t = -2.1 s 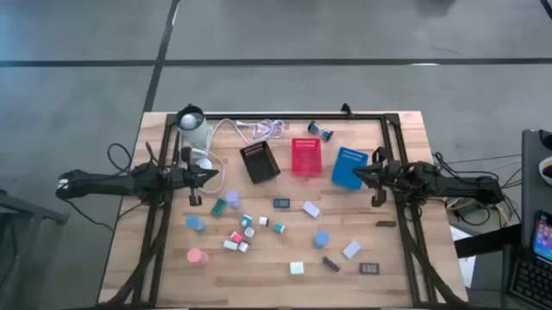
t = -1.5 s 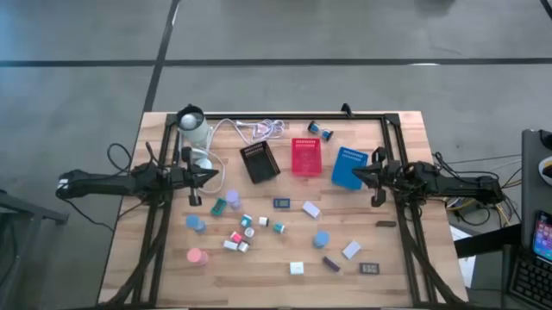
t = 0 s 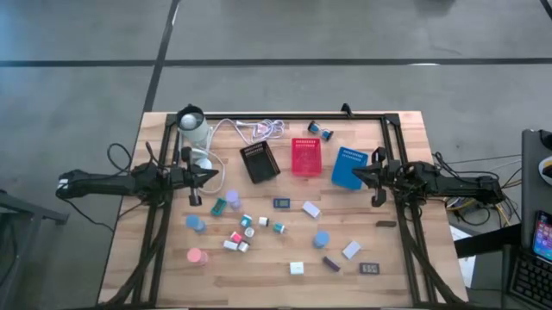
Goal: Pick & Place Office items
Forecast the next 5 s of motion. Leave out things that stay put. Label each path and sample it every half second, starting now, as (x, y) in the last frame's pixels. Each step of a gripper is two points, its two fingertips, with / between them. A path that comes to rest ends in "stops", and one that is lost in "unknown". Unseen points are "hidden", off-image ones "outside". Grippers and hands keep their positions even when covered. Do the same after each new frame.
robot's right gripper: (352, 171)/(352, 170) (352, 171)/(352, 170) (352, 171)/(352, 170) (353, 171)/(353, 169) (360, 162)/(360, 161) (341, 171)/(341, 169) (326, 221)/(323, 211) (322, 243)/(317, 223) (319, 247)/(319, 224) (319, 249)/(322, 227) (322, 248)/(325, 226)

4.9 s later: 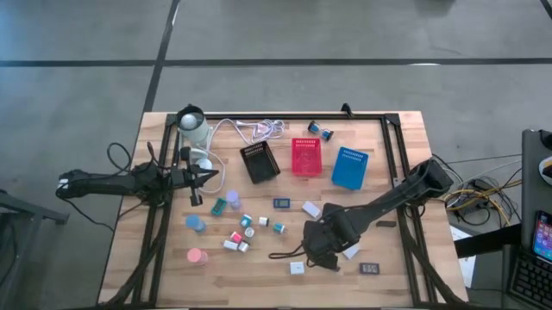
light blue hourglass: hidden hidden hidden hidden hidden (317, 229) (322, 214) (329, 201) (334, 195) (338, 189) (339, 186)
robot's right gripper: (321, 248)/(325, 226) (320, 249)/(322, 227) (320, 246)/(322, 230) (320, 244)/(321, 233) (317, 244)/(318, 231) (321, 230)/(321, 217) (329, 216)/(328, 203) (338, 204)/(337, 191) (345, 193)/(345, 182) (347, 192)/(346, 181) (349, 188)/(349, 177)

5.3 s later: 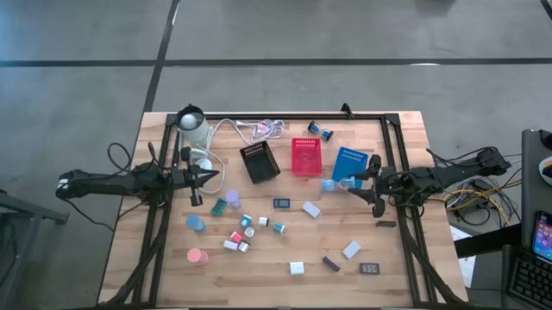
light blue hourglass: (340, 184) (340, 184) (340, 184) (342, 178) (351, 166) (358, 165) (351, 164) hidden hidden hidden hidden
robot's right gripper: (348, 189)/(347, 178) (347, 191)/(346, 179) (345, 193)/(345, 181) (351, 182)/(351, 170) (355, 172)/(358, 160) (361, 168)/(366, 157) (354, 165)/(359, 155) (345, 169)/(349, 160) (343, 173)/(347, 164) stops

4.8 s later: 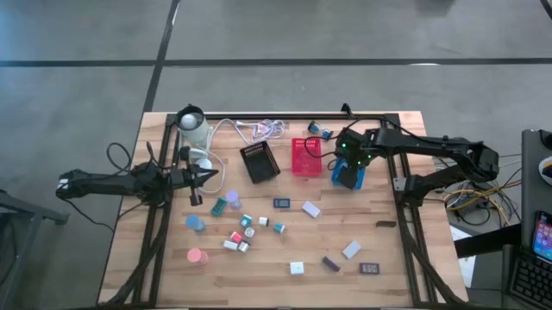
robot's right gripper: (341, 175)/(345, 167) (339, 175)/(343, 167) (340, 178)/(345, 165) (341, 171)/(347, 158) (348, 153)/(351, 146) (356, 147)/(356, 147) (358, 143)/(358, 143) (349, 152)/(349, 152) (347, 171)/(347, 171) (348, 183)/(348, 183) (348, 184)/(348, 184)

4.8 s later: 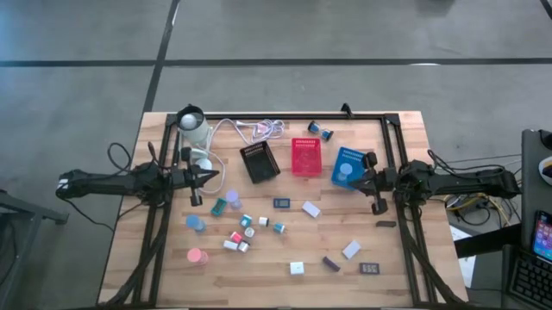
robot's left gripper: (219, 172)/(219, 173) (219, 172)/(219, 173) (218, 172)/(218, 172) (217, 170)/(217, 171) (216, 169)/(217, 170) (211, 167)/(211, 167) (212, 162)/(212, 162) (231, 158)/(231, 159) (247, 167)/(248, 174) (265, 174)/(266, 186) (285, 187)/(285, 199)

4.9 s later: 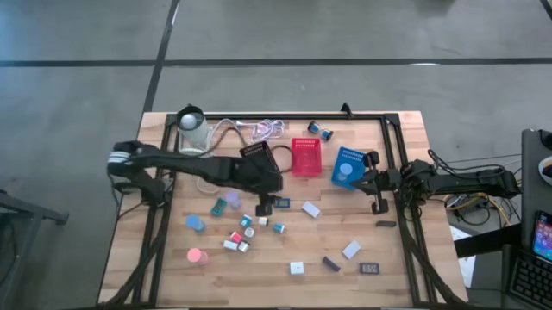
dark blue digital timer: (281, 203) (281, 203) hidden hidden hidden (281, 203) (280, 202) (278, 192) (257, 178) (226, 168) (220, 171)
robot's left gripper: (282, 184)/(282, 196) (289, 192)/(288, 204) (290, 196)/(288, 206) (291, 194)/(290, 205) (286, 194)/(284, 205) (284, 195)/(281, 205) (284, 196)/(282, 204) (284, 187)/(281, 195) (250, 167)/(248, 177) (222, 161)/(222, 171) (219, 164)/(219, 173)

